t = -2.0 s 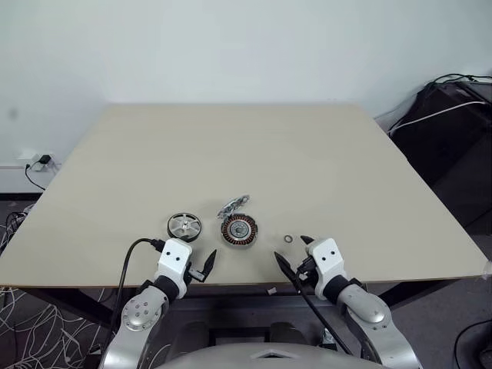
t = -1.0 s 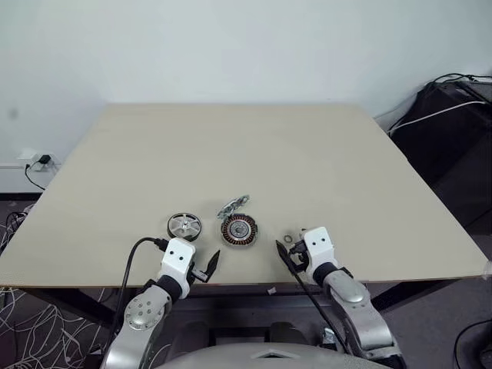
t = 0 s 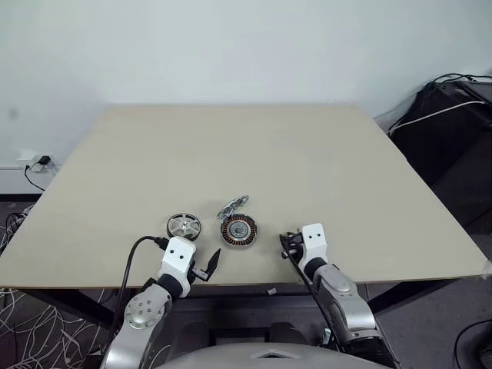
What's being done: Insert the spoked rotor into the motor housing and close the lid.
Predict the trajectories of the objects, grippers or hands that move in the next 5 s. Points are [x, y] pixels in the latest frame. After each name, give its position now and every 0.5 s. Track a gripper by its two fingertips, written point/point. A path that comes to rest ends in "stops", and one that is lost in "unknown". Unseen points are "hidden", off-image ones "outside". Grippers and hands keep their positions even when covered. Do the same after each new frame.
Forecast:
small metal ring: [286, 238] [254, 224] [237, 228] [234, 229] stops
right gripper: [281, 235]/[290, 234] [251, 224]/[258, 218] [234, 228]/[241, 223] [230, 229]/[236, 225] [229, 231]/[238, 225] [231, 230]/[239, 225] stops

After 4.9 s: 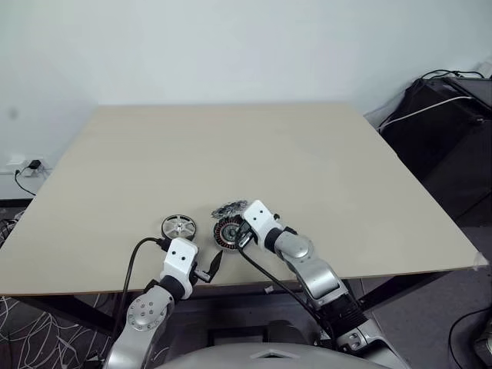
left gripper: [184, 244]/[223, 250] [184, 244]/[222, 249] [184, 245]/[221, 250] [184, 246]/[221, 251] [184, 246]/[221, 251] [184, 246]/[221, 251] [184, 244]/[221, 249] [171, 238]/[209, 238] [146, 236]/[175, 228] [161, 240]/[182, 227] [182, 235]/[192, 227]
right gripper: [234, 227]/[239, 222] [229, 231]/[233, 226] [229, 232]/[232, 227] [232, 230]/[236, 226] [227, 224]/[231, 221] [232, 229]/[236, 226] [225, 226]/[229, 222] [232, 223]/[235, 219] [252, 231]/[254, 227] [253, 228]/[256, 225] [256, 229]/[258, 226]

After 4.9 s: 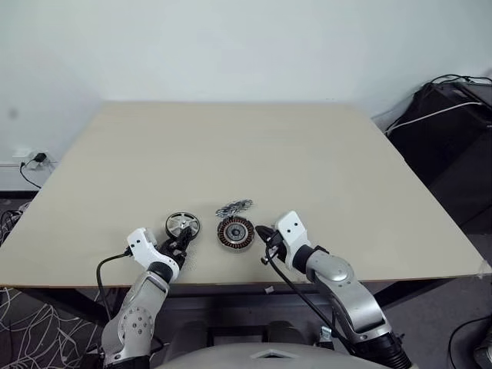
spoked rotor: [183, 227] [200, 228] [218, 230] [235, 230] [241, 228] [239, 230] [237, 231] stops
left gripper: [178, 234]/[189, 226] [195, 237]/[202, 230] [211, 239]/[215, 233] [227, 240]/[229, 234] [233, 237]/[236, 232] [232, 235]/[235, 230] [230, 234]/[233, 229] [203, 236]/[216, 232] [196, 238]/[207, 235] [206, 241]/[211, 239] [209, 243]/[213, 241]
right gripper: [254, 229]/[257, 226] [262, 231]/[264, 228] [270, 233]/[272, 230] [276, 234]/[277, 232] [275, 233]/[277, 230] [275, 233]/[277, 231] [276, 234]/[277, 231] [269, 231]/[271, 228] [250, 229]/[252, 226] [235, 229]/[238, 225] [236, 228]/[239, 225]

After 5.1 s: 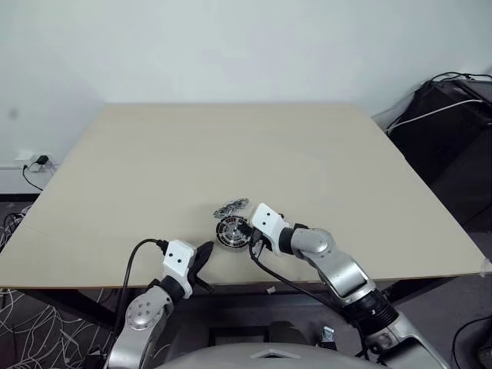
spoked rotor: [234, 231] [235, 231] [235, 231] [234, 233] [240, 213] [252, 223] [252, 231] stops
round motor housing: [234, 233] [235, 233] [235, 233] [234, 234] [239, 216] [250, 226] [252, 233] stops
motor lid with circuit board: [231, 208] [232, 208] [232, 208] [234, 217] [246, 199] [262, 205] [260, 213] stops
right gripper: [237, 228]/[240, 224] [237, 235]/[241, 224] [237, 242]/[243, 224] [237, 245]/[243, 221] [237, 230]/[245, 205] [244, 237]/[253, 211] [238, 245]/[251, 217] [243, 251]/[253, 223] [255, 255]/[262, 229] [259, 248]/[263, 226] [261, 248]/[265, 228]

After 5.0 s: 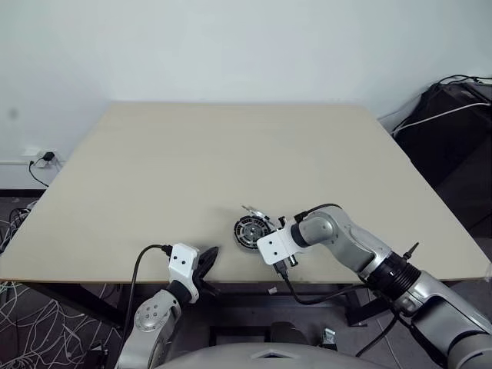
spoked rotor: [252, 231] [254, 230] [255, 217] [252, 222] [249, 228] [243, 237] stops
round motor housing: [252, 234] [253, 232] [252, 219] [249, 225] [246, 232] [242, 240] stops
motor lid with circuit board: [258, 216] [264, 214] [273, 204] [269, 209] [265, 214] [256, 221] [254, 223] [254, 223] [256, 224] stops
right gripper: [261, 248]/[265, 228] [258, 247]/[264, 221] [250, 236]/[261, 208] [244, 240]/[256, 212] [239, 244]/[252, 217] [230, 251]/[243, 223] [231, 263]/[239, 242] [250, 255]/[254, 240] [283, 242]/[285, 234] [274, 253]/[277, 249] [258, 260]/[260, 257]

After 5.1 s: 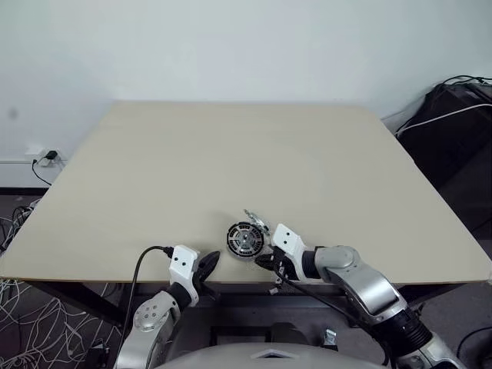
motor lid with circuit board: [258, 224] [258, 224] [258, 222] [258, 219] [258, 216] [258, 218] [259, 218] [248, 223] [242, 229] stops
right gripper: [254, 261]/[257, 258] [243, 259]/[245, 256] [238, 255]/[241, 252] [237, 254]/[239, 250] [235, 252]/[237, 249] [262, 263]/[264, 260] [268, 220]/[271, 217] [248, 222]/[251, 220] [232, 231]/[234, 228] [232, 233]/[238, 222] [232, 235]/[241, 216]

